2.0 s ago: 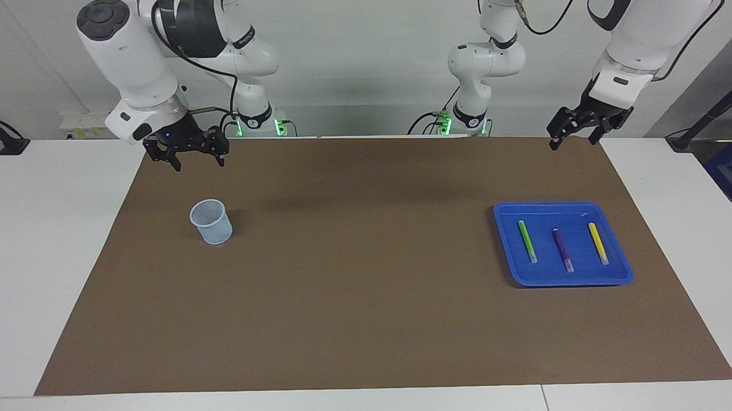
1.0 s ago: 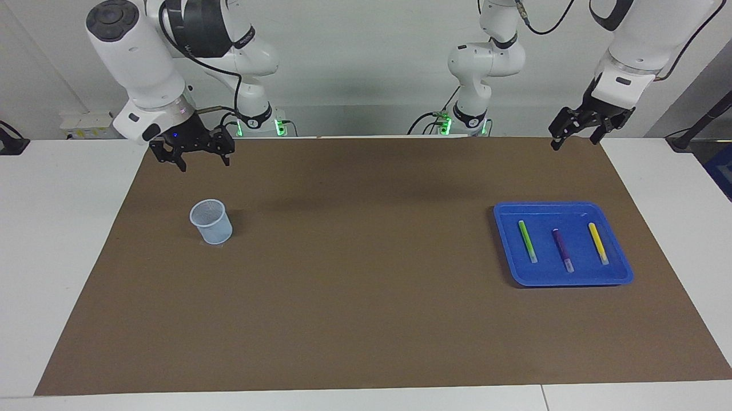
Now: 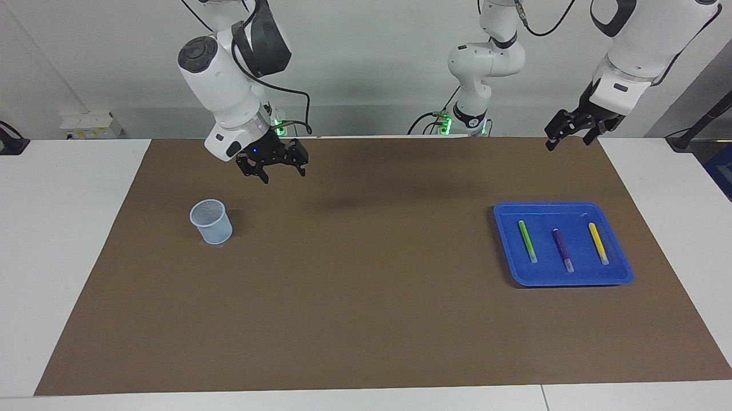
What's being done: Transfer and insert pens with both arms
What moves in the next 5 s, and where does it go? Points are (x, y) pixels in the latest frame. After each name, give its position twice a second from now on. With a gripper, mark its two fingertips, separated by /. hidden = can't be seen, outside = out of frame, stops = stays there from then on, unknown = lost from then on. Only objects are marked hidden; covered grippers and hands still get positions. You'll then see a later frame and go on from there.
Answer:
green pen: (528, 241) (528, 241) (528, 241) (528, 241) (528, 241) (528, 241) (528, 241) (528, 242) (527, 238) (528, 224) (512, 213)
robot's left gripper: (552, 148)/(586, 142) (547, 171)/(580, 167) (542, 205)/(572, 201) (529, 235)/(558, 233) (521, 246)/(548, 244) (517, 244)/(540, 242) (519, 245)/(538, 244) (525, 245)/(531, 245) (526, 242)/(531, 242) (529, 228)/(534, 227) (509, 210)/(511, 206)
robot's right gripper: (269, 181)/(303, 174) (318, 186)/(348, 181) (362, 189)/(389, 188) (383, 181)/(410, 181) stops

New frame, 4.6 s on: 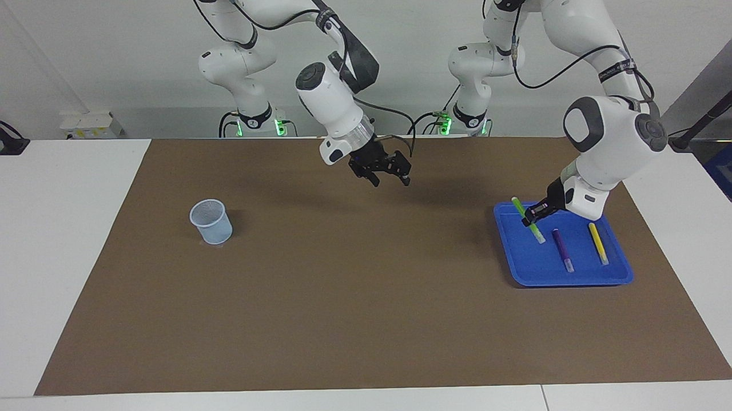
green pen: (528, 220) (507, 211) (486, 201) (467, 192) (464, 187) (463, 184) stops
robot's left gripper: (526, 223)/(530, 221) (501, 208)/(503, 204) (477, 200)/(478, 196) (466, 197)/(466, 192) (464, 194)/(464, 189) (464, 189)/(463, 184) stops
robot's right gripper: (379, 185)/(407, 184) (379, 186)/(407, 185) (382, 185)/(410, 183) (411, 171)/(440, 163) (432, 171)/(458, 161) (443, 182)/(461, 175) (446, 181)/(462, 175) (447, 181)/(463, 176) (451, 178)/(464, 174) stops

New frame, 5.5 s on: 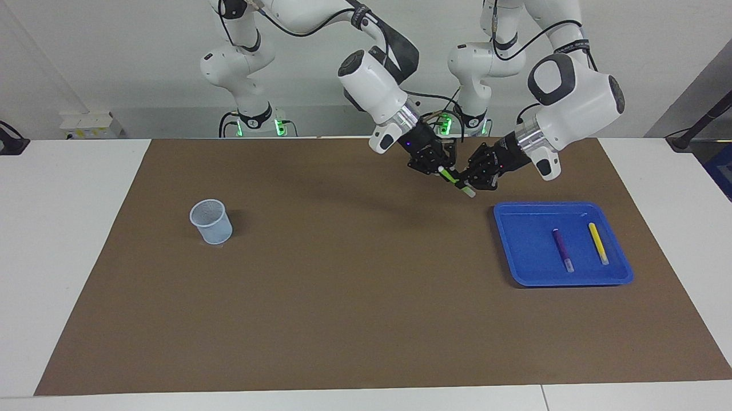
green pen: (456, 182) (438, 193) (370, 191) (287, 191) (227, 202) (210, 215) (211, 221) stops
robot's left gripper: (459, 187)/(458, 181) (459, 188)/(458, 174) (464, 186)/(468, 178) (500, 185)/(508, 181) (533, 192)/(547, 191) (548, 213)/(564, 212) (552, 231)/(568, 230) (552, 244)/(567, 242) (556, 250)/(571, 249) (555, 255)/(570, 253) (558, 257)/(569, 255)
robot's right gripper: (450, 180)/(456, 178) (435, 192)/(441, 190) (371, 199)/(378, 196) (282, 191)/(288, 187) (210, 207)/(215, 202) (206, 207)/(211, 202) (202, 211)/(218, 196) (244, 205)/(262, 192) (277, 195)/(297, 187) (303, 190)/(324, 185) (319, 190)/(338, 188)

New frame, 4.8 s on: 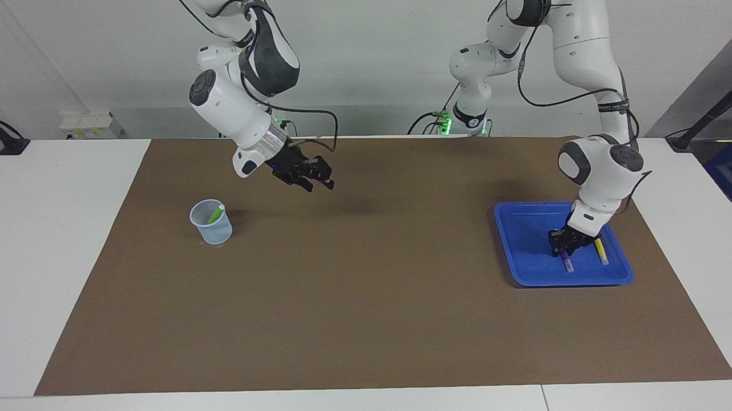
purple pen: (563, 250) (561, 251) (560, 249) (557, 235) (545, 216) (516, 204) (494, 196) (477, 181) (463, 171) (459, 168) (459, 167)
robot's left gripper: (557, 256)/(569, 254) (560, 257)/(565, 257) (560, 255)/(565, 254) (564, 244)/(569, 243) (548, 221)/(553, 219) (516, 212)/(517, 208) (499, 205)/(498, 200) (478, 186)/(476, 180) (464, 176)/(462, 171) stops
robot's right gripper: (313, 190)/(332, 187) (330, 189)/(348, 189) (330, 189)/(349, 189) (327, 187)/(352, 187) (330, 189)/(353, 188) (368, 177)/(392, 172) (394, 169)/(419, 161) (426, 165)/(452, 153) (447, 170)/(474, 158) (445, 173)/(472, 160) (447, 171)/(466, 163)

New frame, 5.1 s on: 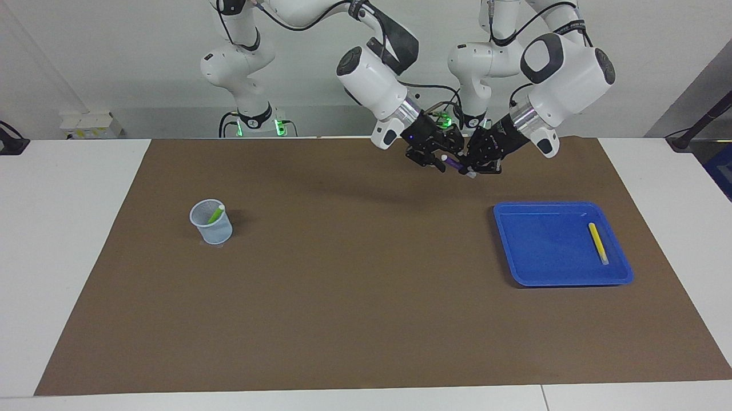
purple pen: (459, 167) (459, 167) (459, 166) (458, 166) (458, 166) (456, 168) (436, 174) (373, 185) (284, 183) (220, 188) (209, 199)
robot's left gripper: (462, 173)/(460, 168) (462, 173)/(460, 168) (462, 172)/(460, 167) (461, 172)/(459, 167) (461, 172)/(459, 167) (462, 174)/(459, 163) (463, 175)/(459, 159) (473, 168)/(478, 158) (526, 166)/(535, 162) (554, 175)/(568, 174) (567, 201)/(583, 201)
robot's right gripper: (446, 170)/(465, 162) (443, 170)/(462, 162) (446, 169)/(459, 164) (450, 168)/(458, 164) (451, 167)/(457, 164) (450, 168)/(456, 166) (436, 175)/(442, 173) (374, 189)/(380, 186) (279, 185)/(285, 182) (217, 193)/(222, 189) (208, 204)/(213, 200)

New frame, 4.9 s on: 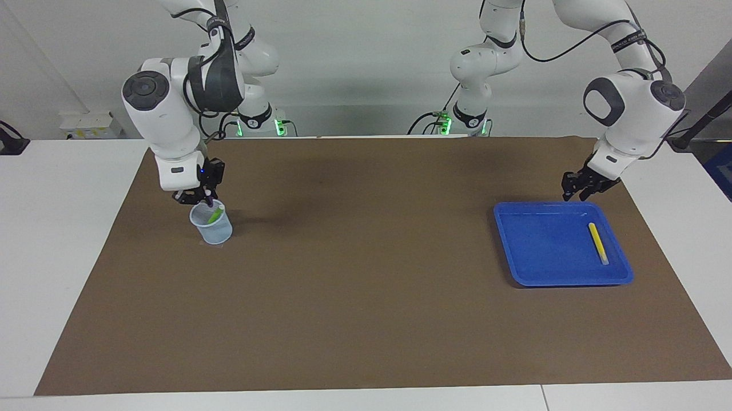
purple pen: (209, 199) (203, 205) (212, 218) stops
yellow pen: (598, 243) (598, 243) (598, 243) (598, 243) (598, 243) (598, 243) (597, 244) (593, 244) (582, 241) (566, 226) (538, 209)
robot's left gripper: (567, 198)/(583, 198) (577, 220)/(594, 220) (590, 237)/(608, 239) (591, 245)/(609, 247) (594, 245)/(611, 246) (591, 249)/(608, 249) (592, 250)/(604, 250) (596, 251)/(601, 251) (585, 249)/(590, 249) (570, 234)/(573, 232) (545, 216)/(545, 212)
robot's right gripper: (209, 203)/(214, 198) (202, 212)/(207, 207) (196, 216)/(216, 197) (215, 215)/(243, 193) (248, 203)/(278, 187) (272, 194)/(302, 183) (300, 187)/(329, 181) (336, 178)/(365, 174) (361, 176)/(389, 168) (373, 174)/(399, 165) (382, 172)/(405, 163)

